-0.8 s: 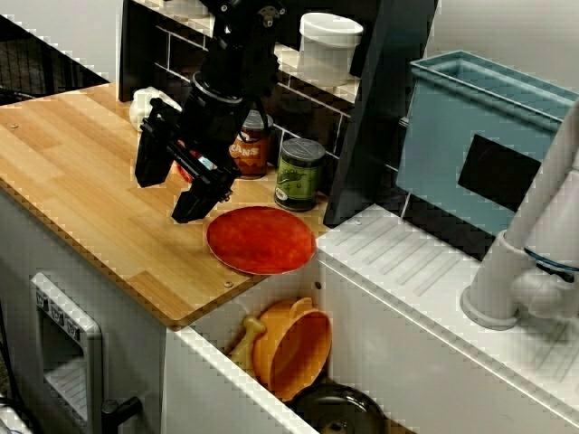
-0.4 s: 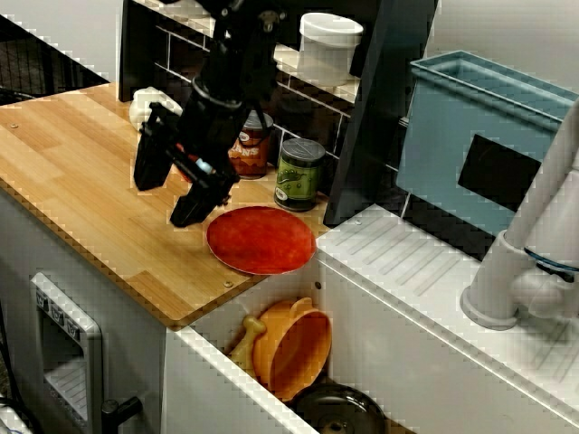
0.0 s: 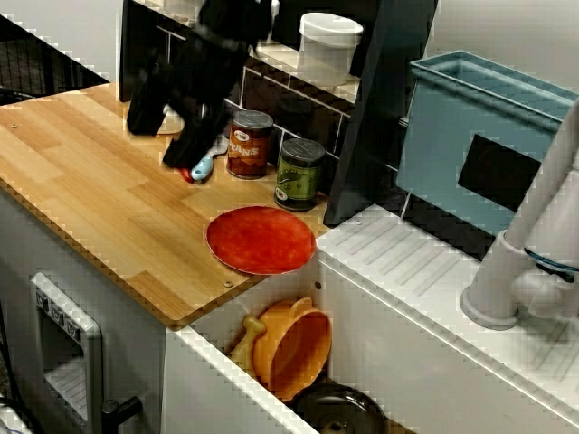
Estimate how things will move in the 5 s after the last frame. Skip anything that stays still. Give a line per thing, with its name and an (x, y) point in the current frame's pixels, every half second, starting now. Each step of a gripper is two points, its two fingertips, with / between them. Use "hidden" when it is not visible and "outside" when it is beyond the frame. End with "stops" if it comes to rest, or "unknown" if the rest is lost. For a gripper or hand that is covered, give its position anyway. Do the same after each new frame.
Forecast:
black robot gripper: (139, 133)/(176, 166) (105, 99)/(150, 114) (114, 112)/(161, 123) (132, 132)/(180, 142) (147, 135)/(195, 144) (163, 138)/(211, 146) (169, 138)/(215, 147) (173, 137)/(217, 147) (175, 135)/(217, 147) (173, 133)/(216, 146) (169, 137)/(211, 152)

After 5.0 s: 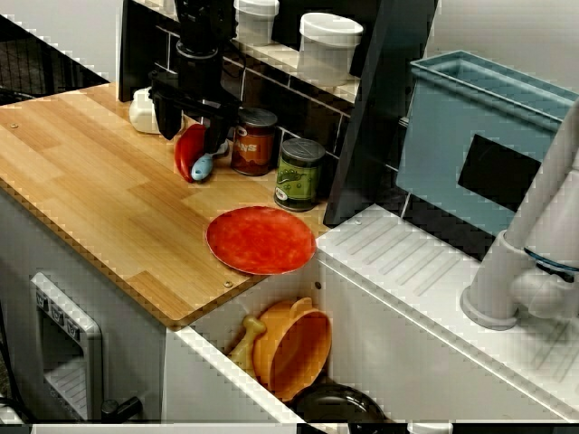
red chili pepper: (190, 150) (189, 148) (189, 147) (186, 145) (172, 142) (160, 132) (148, 107) (132, 90) (114, 77) (94, 65) (74, 59)
spoon with blue handle: (209, 157) (204, 159) (199, 161) (193, 163) (180, 165) (169, 167) stops
black robot gripper: (169, 137)/(211, 152) (170, 142)/(209, 157) (172, 147)/(208, 162) (170, 151)/(203, 166) (158, 152)/(189, 164) (146, 146)/(176, 155) (135, 125)/(167, 131) (121, 108)/(153, 114) (105, 96)/(137, 106) (88, 85)/(119, 96) (72, 75)/(102, 84)

